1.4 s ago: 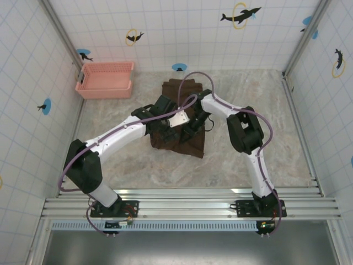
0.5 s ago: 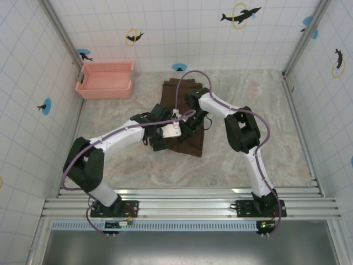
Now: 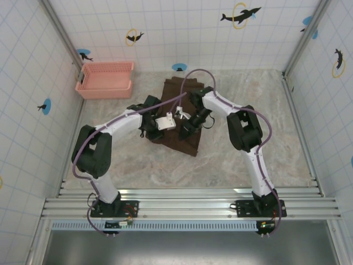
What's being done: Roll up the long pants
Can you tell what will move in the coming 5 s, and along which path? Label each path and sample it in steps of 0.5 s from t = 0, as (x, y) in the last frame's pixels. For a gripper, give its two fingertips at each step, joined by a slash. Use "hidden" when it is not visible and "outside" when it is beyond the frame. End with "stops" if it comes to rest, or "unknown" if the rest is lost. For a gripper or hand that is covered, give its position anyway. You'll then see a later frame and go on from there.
brown long pants: (178, 116) (178, 116) (178, 115) (177, 114) (177, 111) (176, 109) (176, 109) (176, 108) (177, 107) stops
robot's left gripper: (159, 131)/(162, 138) (160, 134)/(163, 140) (156, 132)/(160, 137) (150, 129)/(155, 135) (141, 119)/(150, 131) (143, 114)/(152, 129) (161, 107)/(170, 121) (155, 114)/(165, 128) (152, 111)/(163, 123) (150, 113)/(161, 124) (146, 117)/(158, 127)
robot's right gripper: (180, 139)/(183, 139) (186, 133)/(191, 130) (179, 148)/(182, 145) (177, 145)/(180, 144) (177, 143)/(180, 142) (178, 141)/(182, 141) (178, 141)/(181, 140) (178, 138)/(182, 138) (184, 137)/(190, 132) (176, 149)/(180, 137) (173, 138)/(176, 129)

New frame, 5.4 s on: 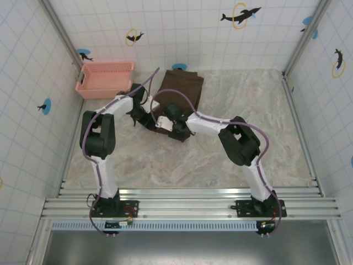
brown long pants: (175, 105) (174, 118) (172, 120) (172, 119) (172, 117) (174, 114) (174, 113) stops
robot's left gripper: (144, 120)/(156, 128) (135, 104)/(149, 113) (133, 114)/(147, 124) (137, 119)/(151, 128) (141, 120)/(155, 129) (143, 116)/(158, 123) (144, 116)/(159, 123) (144, 116)/(159, 123) (145, 117)/(159, 123) stops
robot's right gripper: (174, 133)/(175, 130) (171, 148)/(172, 147) (170, 139)/(171, 139) (170, 138)/(171, 138) (170, 135)/(172, 136) (169, 134)/(174, 136) (179, 133)/(189, 120) (170, 142)/(175, 123) (165, 149)/(170, 131) (171, 140)/(176, 124) (175, 134)/(176, 131)

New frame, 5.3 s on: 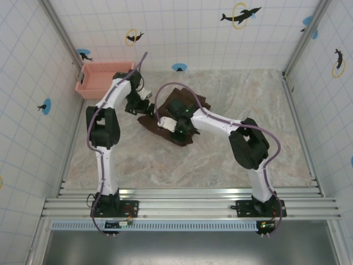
brown long pants: (176, 115) (177, 116) (179, 114) (181, 113) (183, 112) (187, 110) (187, 110) (187, 110) (186, 110) stops
robot's left gripper: (138, 115)/(153, 118) (134, 105)/(150, 106) (138, 111)/(155, 112) (154, 109)/(169, 111) (158, 109)/(174, 108) (161, 111)/(176, 110) (162, 111)/(177, 110) (162, 111)/(177, 110) (162, 111)/(177, 110) (160, 110)/(174, 107) (151, 99)/(167, 97)
robot's right gripper: (173, 141)/(175, 138) (171, 136)/(172, 136) (178, 127)/(179, 127) (179, 125)/(180, 126) (175, 125)/(181, 128) (186, 121)/(201, 119) (181, 133)/(192, 119) (174, 133)/(186, 119) (180, 136)/(190, 121) (183, 128)/(188, 123) (176, 124)/(180, 125)

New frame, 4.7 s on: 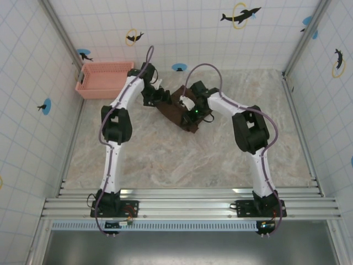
brown long pants: (184, 109) (184, 109) (183, 110) (184, 111) (185, 113) (186, 113) (186, 113) (186, 113) (186, 112) (183, 113) (179, 114)
robot's left gripper: (156, 106)/(171, 104) (150, 97)/(166, 95) (153, 108)/(169, 106) (158, 110)/(173, 107) (164, 113)/(179, 112) (165, 114)/(180, 112) (165, 114)/(180, 112) (165, 114)/(180, 112) (165, 114)/(180, 112) (165, 113)/(179, 110) (157, 111)/(173, 107)
robot's right gripper: (181, 125)/(186, 123) (173, 122)/(177, 124) (173, 121)/(176, 124) (172, 122)/(175, 125) (173, 125)/(187, 125) (183, 137)/(195, 122) (178, 132)/(189, 117) (175, 138)/(184, 122) (180, 133)/(188, 118) (185, 124)/(188, 118) (178, 126)/(181, 124)

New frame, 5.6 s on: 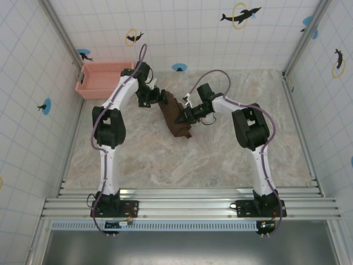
brown long pants: (175, 114) (177, 114) (180, 115) (184, 116) (185, 116) (172, 107) (149, 74) (118, 55) (109, 75) (107, 77) (107, 78)
robot's left gripper: (151, 106)/(167, 103) (162, 110)/(177, 107) (168, 112)/(183, 111) (177, 116)/(191, 116) (184, 118)/(189, 117) (171, 108)/(176, 105) (146, 77)/(149, 72) (119, 57)/(120, 51) (108, 77)/(108, 71) (107, 82)/(104, 68) (106, 82)/(103, 68)
robot's right gripper: (176, 122)/(178, 123) (178, 122)/(180, 124) (179, 122)/(186, 126) (187, 123)/(192, 125) (186, 123)/(192, 125) (216, 121)/(224, 126) (212, 124)/(220, 127) (204, 124)/(212, 127) (197, 120)/(205, 122) (188, 118)/(197, 120) (185, 119)/(198, 122)

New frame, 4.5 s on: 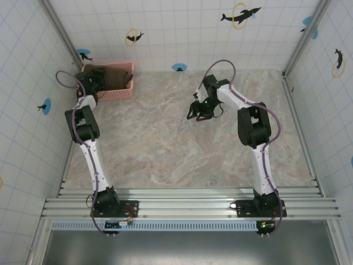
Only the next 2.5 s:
brown long pants: (107, 77) (107, 78) (107, 82) (108, 86) stops
robot's left gripper: (107, 82)/(104, 68) (106, 82)/(103, 68) (105, 88)/(100, 72) (98, 78)/(95, 60) (99, 93)/(111, 84) (115, 126)/(130, 126)
robot's right gripper: (188, 118)/(197, 120) (185, 119)/(198, 122) (183, 120)/(197, 122) (182, 122)/(195, 124) (195, 117)/(209, 116) (234, 117)/(252, 117)

